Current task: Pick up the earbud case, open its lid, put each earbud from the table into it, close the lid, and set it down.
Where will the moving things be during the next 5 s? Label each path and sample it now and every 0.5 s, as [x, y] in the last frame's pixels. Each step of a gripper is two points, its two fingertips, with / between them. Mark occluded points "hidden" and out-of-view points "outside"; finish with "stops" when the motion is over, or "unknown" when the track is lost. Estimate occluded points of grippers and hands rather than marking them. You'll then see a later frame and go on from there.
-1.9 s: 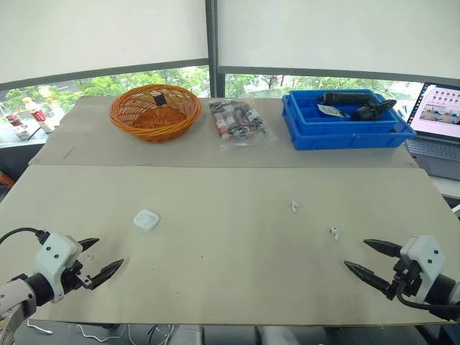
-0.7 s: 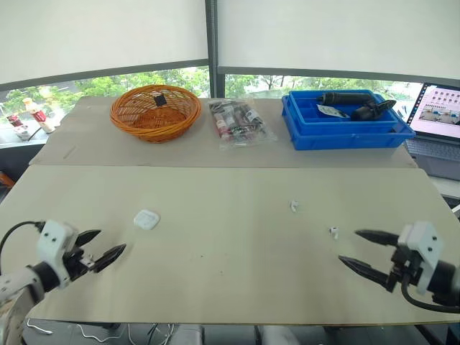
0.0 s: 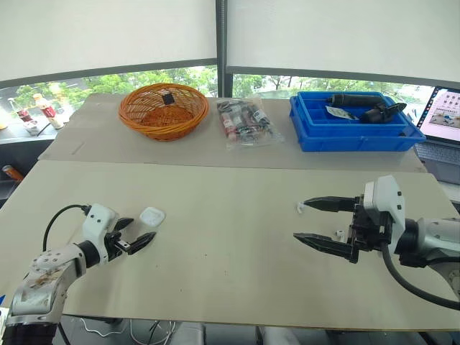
white earbud case: [152, 217] [152, 217] [200, 225] [240, 227] [253, 224] [256, 224] [265, 234] [264, 236] [262, 240] [261, 243] [260, 244]
left gripper: [134, 219]/[157, 232] [147, 208]/[168, 221] [198, 215]/[213, 234] [242, 212]/[249, 241] [257, 208]/[258, 241] [255, 207]/[257, 240] [238, 211]/[244, 245] [252, 224]/[255, 249] [255, 232]/[258, 249] [255, 236]/[258, 249] [255, 237]/[258, 250]
right gripper: [303, 203]/[293, 234] [300, 203]/[289, 236] [291, 210]/[279, 238] [265, 222]/[252, 240] [257, 224]/[244, 235] [259, 225]/[249, 233] [269, 231]/[262, 244] [267, 231]/[262, 246] [265, 235]/[261, 250] [264, 238]/[260, 252] [263, 239]/[259, 253]

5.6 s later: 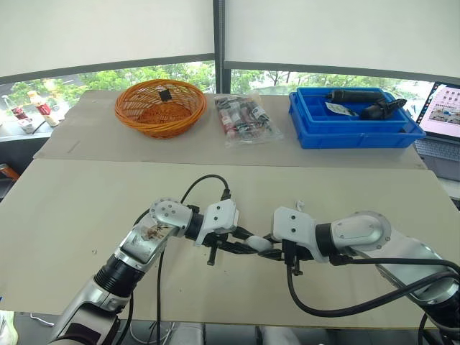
white earbud case: [259, 244] [258, 239] [258, 233] [255, 225] [246, 215] [232, 206] [222, 201] [224, 201] [229, 205] [229, 211] [229, 217]
white earbud: [299, 206] hidden hidden hidden [303, 208] [299, 207] [296, 206] [296, 206] [300, 215] [310, 238] [320, 261]
left gripper: [256, 238]/[259, 252] [256, 233]/[259, 246] [255, 227]/[260, 241] [251, 222]/[257, 234] [241, 217]/[250, 225] [227, 210]/[238, 216] [218, 205]/[229, 210] [221, 205]/[231, 210] [225, 209]/[235, 214] [225, 215]/[235, 221] [224, 221]/[235, 227]
right gripper: [262, 239]/[257, 254] [265, 224]/[259, 246] [268, 208]/[261, 238] [277, 199]/[268, 233] [297, 201]/[282, 232] [367, 243]/[341, 264] [390, 252]/[359, 267] [330, 209]/[306, 223] [303, 205]/[289, 214] [310, 230]/[301, 240] [316, 255]/[314, 265]

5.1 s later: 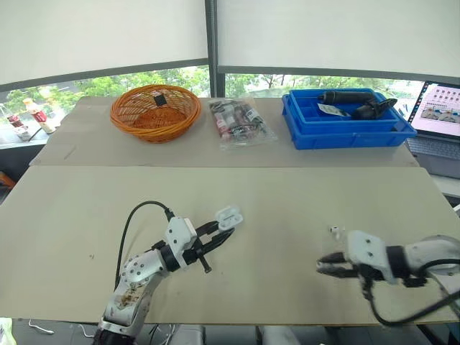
white earbud case: [229, 218] [229, 220] [228, 222] [228, 223] [229, 224] [233, 220] [240, 207] [248, 190] stops
white earbud: [322, 266] [335, 277] [344, 284] [346, 285] hidden hidden [306, 229] [260, 179] [246, 185] [244, 188] [244, 192]
left gripper: [224, 222]/[235, 229] [224, 224]/[235, 231] [224, 226]/[234, 232] [224, 227]/[235, 233] [224, 229]/[235, 234] [228, 224]/[238, 230] [235, 211]/[245, 217] [243, 195]/[253, 200] stops
right gripper: [318, 260]/[316, 270] [329, 271]/[332, 283] [335, 272]/[342, 293] [333, 265]/[345, 295] [331, 265]/[349, 294] [331, 264]/[335, 275] [305, 223]/[302, 231] [264, 169]/[256, 172] [251, 176]/[244, 179] [249, 180]/[239, 183] [270, 186]/[247, 194]

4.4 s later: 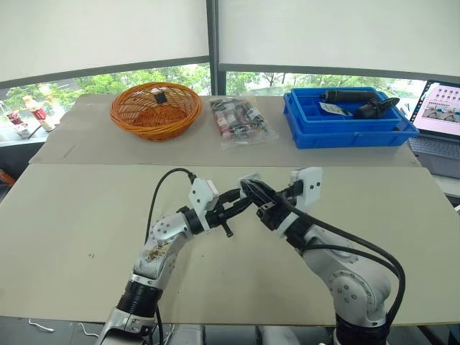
white earbud case: [250, 186] [249, 188] [243, 194] [242, 196] [241, 198] [239, 199] [240, 200] [241, 209] [240, 213] stops
white earbud: [244, 188] [245, 191] [239, 198] [238, 200] [237, 202] [235, 203] [236, 204] [237, 213] [236, 217] stops
white earbud: hidden [338, 231] [338, 231] [339, 232] [340, 233] [341, 234] [341, 234] [322, 240] [341, 266] [356, 287] [357, 285]
left gripper: [246, 190]/[256, 196] [244, 192]/[254, 198] [238, 198]/[248, 203] [237, 200]/[247, 205] [236, 202]/[246, 208] [234, 203]/[244, 209] [235, 203]/[245, 209] [236, 213]/[246, 219] [235, 217]/[245, 223] stops
right gripper: [247, 180]/[241, 182] [254, 181]/[232, 188] [333, 206]/[307, 219] [339, 213]/[312, 223] [345, 221]/[318, 226] [349, 230]/[323, 231] [343, 231]/[335, 234] [323, 236]/[316, 243] [338, 262]/[337, 270] [351, 281]/[354, 293] [353, 273]/[359, 293]

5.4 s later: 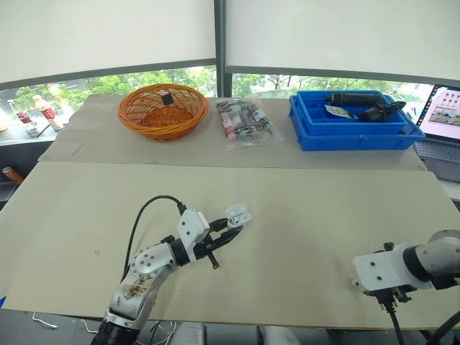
white earbud case: [238, 216] [237, 217] [237, 217] [239, 218] [242, 211] [247, 194] [250, 186] [250, 187] [250, 190] [269, 221] [281, 241]
white earbud: [234, 221] [233, 221] [234, 222] [235, 222] [238, 215] [243, 198] [246, 190] [246, 191] [246, 193] [263, 224] hidden
white earbud: [357, 284] hidden hidden hidden [291, 225] [272, 194] [259, 177] [256, 181] [256, 188] [276, 223] hidden
left gripper: [233, 220]/[243, 226] [232, 221]/[242, 227] [232, 221]/[242, 227] [234, 221]/[244, 228] [237, 215]/[247, 221] [243, 198]/[254, 204] [246, 190]/[257, 196] [246, 191]/[256, 197] [245, 193]/[256, 199] [263, 221]/[272, 232] [275, 236]/[282, 250]
right gripper: [355, 267]/[363, 293] [350, 268]/[359, 293] [350, 273]/[357, 291] [351, 277]/[356, 288] [304, 234]/[304, 244] [273, 186]/[268, 193] [263, 169]/[255, 174] [260, 174]/[252, 179] [280, 171]/[266, 180] [296, 191]/[288, 197] [290, 232]/[288, 235]

